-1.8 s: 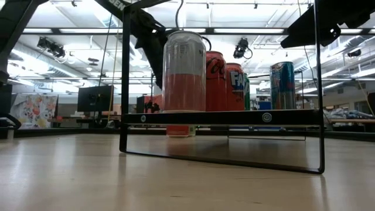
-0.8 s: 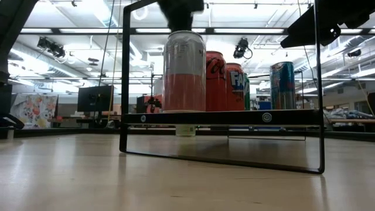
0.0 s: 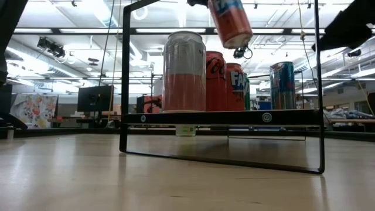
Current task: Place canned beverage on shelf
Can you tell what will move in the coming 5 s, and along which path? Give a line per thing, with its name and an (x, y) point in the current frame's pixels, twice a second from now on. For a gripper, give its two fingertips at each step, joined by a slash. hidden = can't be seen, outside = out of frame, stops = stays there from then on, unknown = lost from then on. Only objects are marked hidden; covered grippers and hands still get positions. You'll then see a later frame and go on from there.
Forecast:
red Fanta strawberry can: (230, 17) (261, 21) (256, 45) (252, 66) (253, 67) (253, 67) (253, 67) (252, 67) (250, 68) (248, 69) (246, 70)
robot's left gripper: (224, 8)/outside (250, 11)/outside (257, 33)/(268, 16) (251, 55)/(259, 42) (261, 44)/(265, 30) outside outside outside (158, 23)/(148, 19) (144, 43)/(134, 43) (142, 39)/(134, 37)
robot's right gripper: (322, 35)/(311, 50) (332, 54)/(323, 67) (329, 54)/(322, 66) (328, 52)/(320, 64) (326, 49)/(318, 62) (320, 27)/(309, 43) (294, 19)/(283, 32) (280, 48)/(276, 59) (263, 80)/(265, 87) (251, 85)/(256, 90) (269, 41)/(271, 59)

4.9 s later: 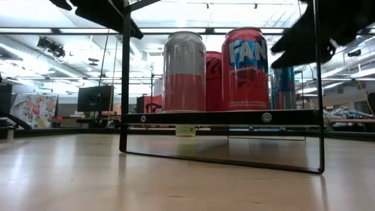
red Fanta strawberry can: (246, 70) (246, 70) (246, 70) (246, 70) (259, 74) (272, 77) (276, 79) (271, 79) (268, 80) (267, 83) (268, 84)
robot's left gripper: (143, 38)/(134, 36) (147, 42)/(134, 41) (142, 31)/(133, 25) (141, 34)/(134, 26) (141, 34)/(134, 26) (141, 36)/(133, 28) stops
robot's right gripper: (268, 58)/(270, 70) (251, 15)/(256, 32) (221, 21)/(230, 33) (228, 36)/(237, 46) (245, 51)/(251, 55) (265, 59)/(265, 56) (271, 60)/(266, 54) (264, 55)/(259, 53) (263, 61)/(258, 61) (262, 67)/(257, 67) (262, 61)/(257, 62)

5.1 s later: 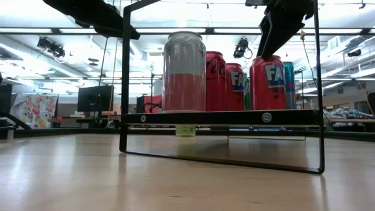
lime green Sanzo can: (186, 118) (186, 118) (186, 118) (186, 118) (186, 118) (186, 118) (186, 118) (186, 118) hidden hidden (212, 9)
robot's left gripper: (140, 37)/(133, 30) (140, 37)/(133, 30) (143, 39)/(137, 34) (156, 58)/(158, 52) (170, 79)/(175, 76) (180, 93)/(186, 93) (185, 102)/(191, 103) (186, 110)/(191, 113) (183, 96)/(186, 97) (190, 42)/(188, 36) outside
robot's right gripper: (263, 60)/(258, 60) (265, 61)/(261, 61) (255, 42)/(254, 45) (262, 19)/(265, 23) (282, 43)/(286, 45) (281, 51)/(289, 57) (278, 49)/(286, 54) (278, 49)/(286, 54) (283, 50)/(289, 56) (307, 49)/(303, 57) (335, 48)/(323, 59)

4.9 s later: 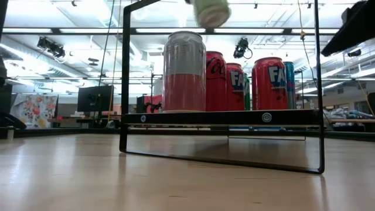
lime green Sanzo can: (209, 5) (225, 25) (241, 45) (257, 66) (260, 67) (264, 67) (263, 69) (254, 72) (250, 74) stops
robot's left gripper: outside outside (265, 41)/(260, 35) (266, 54)/(260, 46) (267, 49)/(262, 39) (245, 10)/(239, 6) outside outside outside outside (153, 2)/outside
robot's right gripper: (333, 43)/(320, 55) (335, 51)/(324, 61) (339, 49)/(326, 60) (339, 48)/(326, 60) (338, 48)/(325, 60) (325, 38)/(314, 53) (295, 41)/(291, 59) (268, 75)/(275, 82) (272, 72)/(278, 80) (313, 28)/(307, 43) (311, 23)/(302, 39)

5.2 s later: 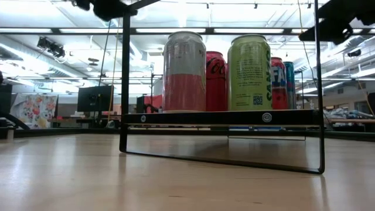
robot's left gripper: (140, 10)/outside (124, 30)/(117, 16) (113, 39)/(105, 28) (110, 40)/(102, 27) (110, 41)/(101, 24) stops
robot's right gripper: (311, 21)/(299, 41) (310, 5)/(291, 30) (313, 5)/(298, 26) (309, 10)/(296, 32) (300, 30)/(291, 53) stops

